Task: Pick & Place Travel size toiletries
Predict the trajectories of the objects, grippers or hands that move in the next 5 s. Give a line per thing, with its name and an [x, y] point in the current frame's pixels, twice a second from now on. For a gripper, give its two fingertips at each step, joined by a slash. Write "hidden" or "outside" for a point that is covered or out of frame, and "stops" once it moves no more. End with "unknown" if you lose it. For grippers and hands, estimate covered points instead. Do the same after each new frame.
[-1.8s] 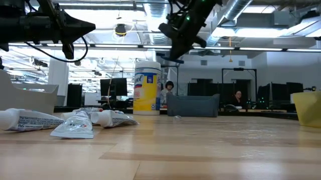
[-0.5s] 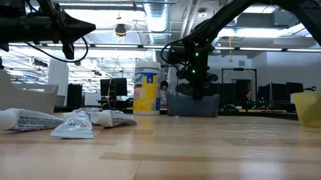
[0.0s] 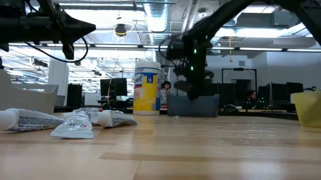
robot's left gripper: [96, 27]/[96, 27] [96, 27]/[96, 27] [96, 27]/[96, 27] [96, 26]/[96, 26] [96, 26]/[96, 26] [96, 24]/[96, 24] [101, 20]/[100, 19] [122, 61]/[121, 58] [113, 99]/[112, 102] [102, 107]/[100, 110] [107, 102]/[102, 104]
robot's right gripper: [191, 103]/[195, 101] [194, 21]/[200, 23] [233, 10]/[235, 15] [242, 23]/[242, 28] [262, 6]/[259, 10] [264, 31]/[264, 31] [269, 32]/[268, 33] stops

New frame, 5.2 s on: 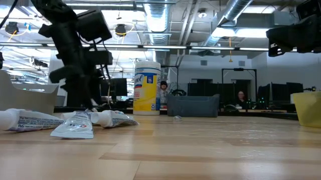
white toothpaste tube: [90, 112] [90, 112] [90, 112] [90, 112] [84, 113] [75, 87] [66, 62] [41, 51] [11, 57] hidden hidden
robot's left gripper: [101, 105]/[94, 109] [100, 104]/[90, 111] [101, 109]/[88, 118] [103, 111]/[95, 118] [100, 114]/[98, 115] [115, 101]/[115, 101] [108, 48]/[108, 48] [58, 51]/[58, 51] [31, 67]/[32, 66] [66, 56]/[66, 49] [99, 72]/[105, 68]

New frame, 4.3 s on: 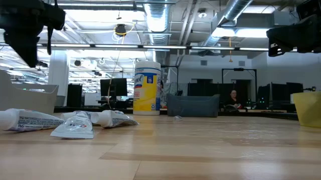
robot's left gripper: [37, 67]/[39, 64] [95, 54]/[98, 46] [97, 97]/[103, 100] [108, 107]/[114, 108] [102, 119]/[107, 118] [110, 91]/[111, 83] [98, 83]/[91, 77] [78, 104]/[76, 105] [71, 108]/[75, 107] [61, 125]/[63, 129] [61, 122]/[64, 123]

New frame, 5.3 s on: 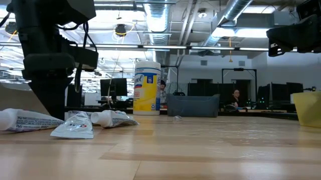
white toothpaste tube: [80, 117] [81, 91] [82, 76] hidden hidden hidden hidden hidden hidden hidden hidden
white and purple toothpaste tube: [27, 120] [27, 120] [27, 120] [27, 120] [27, 120] [27, 120] [27, 120] [27, 120] [29, 120] [31, 120] [94, 69]
robot's left gripper: [61, 123]/[62, 124] [68, 110]/[68, 109] [32, 67]/[33, 65] outside/[1, 61] [10, 63]/[17, 55] outside outside [15, 125]/outside [46, 124]/[5, 138] [44, 127]/[29, 133] [105, 72]/[97, 79]

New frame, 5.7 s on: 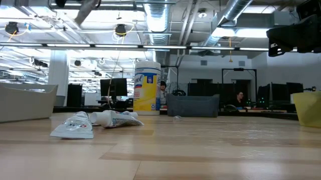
white and purple toothpaste tube: [87, 8] [49, 33] [11, 58] [1, 66] hidden hidden hidden hidden hidden hidden hidden
Crest toothpaste tube with red end: [75, 125] [75, 125] [75, 125] [75, 125] [75, 125] [75, 125] [75, 125] [75, 125] [75, 126] [75, 126] [83, 111]
robot's left gripper: outside [65, 28]/[63, 22] [22, 64]/[19, 58] [2, 65]/outside [46, 8]/outside [75, 53]/[42, 36] [100, 88]/[64, 86] [92, 118]/[48, 122] [81, 119]/[52, 122] [79, 125]/[46, 130] [73, 124]/[58, 127]

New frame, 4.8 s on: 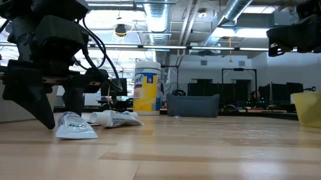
Crest toothpaste tube with red end: [75, 126] [97, 88] [118, 51] [91, 37] [64, 23] [43, 12] hidden hidden hidden hidden hidden
robot's left gripper: [76, 124]/[53, 128] [71, 124]/[62, 125] [102, 58]/[100, 55] [58, 60]/[59, 56] [33, 35]/[35, 30] [5, 0]/outside outside outside/[1, 58] [71, 59]/[77, 49] [114, 90]/[123, 87] [129, 102]/[139, 99]

